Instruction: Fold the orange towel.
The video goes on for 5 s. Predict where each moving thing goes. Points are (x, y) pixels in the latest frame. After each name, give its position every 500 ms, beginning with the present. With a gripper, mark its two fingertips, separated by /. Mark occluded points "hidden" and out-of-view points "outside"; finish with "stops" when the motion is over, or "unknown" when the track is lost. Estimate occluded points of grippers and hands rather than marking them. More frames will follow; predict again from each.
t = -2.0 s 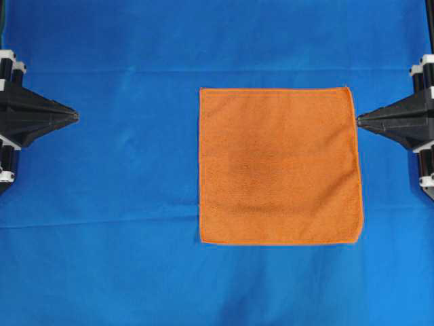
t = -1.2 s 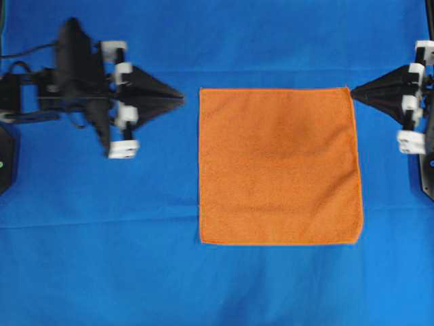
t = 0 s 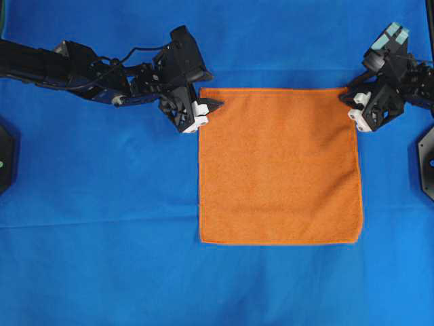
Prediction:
orange towel: (279, 166) (280, 165) (283, 163) (285, 171) (286, 195) (287, 202) (286, 203) (286, 205) (285, 206) (285, 206) (288, 196)
robot's left gripper: (216, 78)/(225, 104) (221, 93)/(222, 96) (224, 93)/(225, 95) (226, 118)/(227, 121) (225, 196)/(224, 199) (221, 226)/(220, 229) (223, 225)/(222, 232) (226, 206)/(219, 242) (225, 167)/(224, 202) (218, 161)/(218, 193) (215, 168)/(215, 184)
robot's right gripper: (338, 102)/(355, 81) (343, 97)/(350, 88) (353, 89)/(360, 80) (359, 104)/(365, 95) (365, 174)/(367, 163) (366, 212)/(367, 200) (358, 217)/(359, 205) (360, 228)/(360, 189) (357, 186)/(365, 148) (350, 187)/(359, 151) (351, 178)/(355, 162)

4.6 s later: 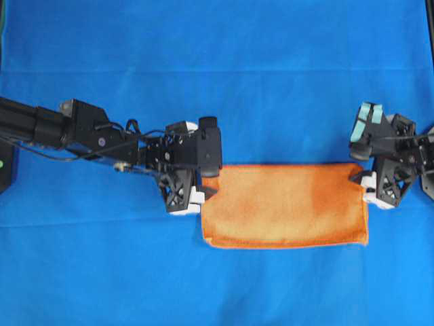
orange towel: (285, 206) (289, 193) (293, 181) (296, 169) (294, 151) (274, 136) (249, 129) (256, 132) (288, 134) (258, 140) (242, 141)
robot's left gripper: (217, 162)/(218, 193) (214, 172)/(214, 180) (214, 172)/(214, 175) (218, 164)/(218, 167) (225, 169)/(225, 172) (237, 197)/(237, 201) (244, 205)/(244, 209) (259, 207)/(258, 210) (307, 215)/(306, 218) (248, 212)/(248, 215) (219, 212)/(219, 215)
robot's right gripper: (349, 187)/(358, 152) (352, 177)/(354, 166) (350, 175)/(353, 163) (370, 153)/(373, 140) (359, 128)/(364, 115) (313, 74)/(320, 61) (249, 52)/(255, 39) (248, 51)/(254, 38) (281, 55)/(287, 42) (238, 61)/(243, 48) (225, 67)/(228, 54)

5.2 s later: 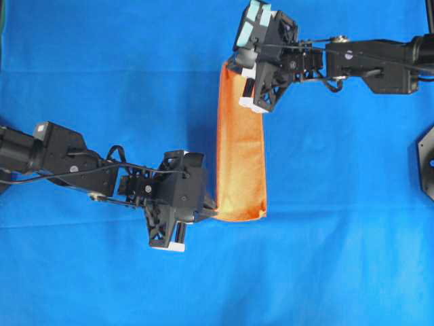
orange towel: (241, 143) (235, 145) (230, 144) (224, 142) (223, 141) (223, 141) (223, 141) (224, 140) (225, 139) (225, 138) (225, 133)
robot's left gripper: (218, 211)/(217, 214) (218, 193)/(215, 216) (199, 185)/(195, 216) (170, 156)/(165, 189) (141, 111)/(141, 144) (139, 105)/(140, 137) (172, 71)/(178, 104) (200, 55)/(211, 85) (196, 54)/(206, 76) (203, 64)/(204, 67) (206, 43)/(207, 46)
robot's right gripper: (225, 71)/(229, 59) (226, 75)/(230, 59) (226, 77)/(237, 39) (251, 70)/(263, 26) (285, 116)/(292, 71) (288, 128)/(294, 85) (274, 89)/(287, 50) (252, 82)/(266, 49) (253, 87)/(266, 60) (255, 79)/(260, 68) (253, 59)/(259, 49)

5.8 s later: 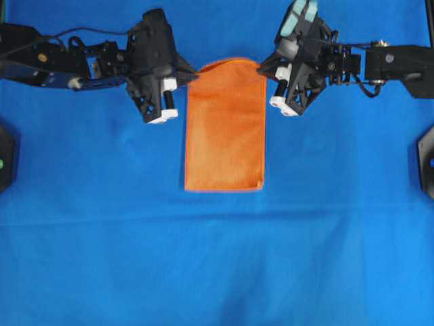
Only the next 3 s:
orange towel: (225, 126) (225, 149) (224, 153) stops
robot's left gripper: (199, 75)/(200, 78) (197, 150)/(197, 153) (192, 175)/(192, 179) (191, 173)/(190, 186) (179, 156)/(175, 191) (116, 128)/(111, 167) (71, 119)/(67, 157)
robot's right gripper: (256, 77)/(261, 64) (262, 134)/(265, 122) (262, 165)/(264, 153) (258, 173)/(262, 149) (260, 167)/(268, 127) (309, 145)/(315, 99) (357, 141)/(363, 98)

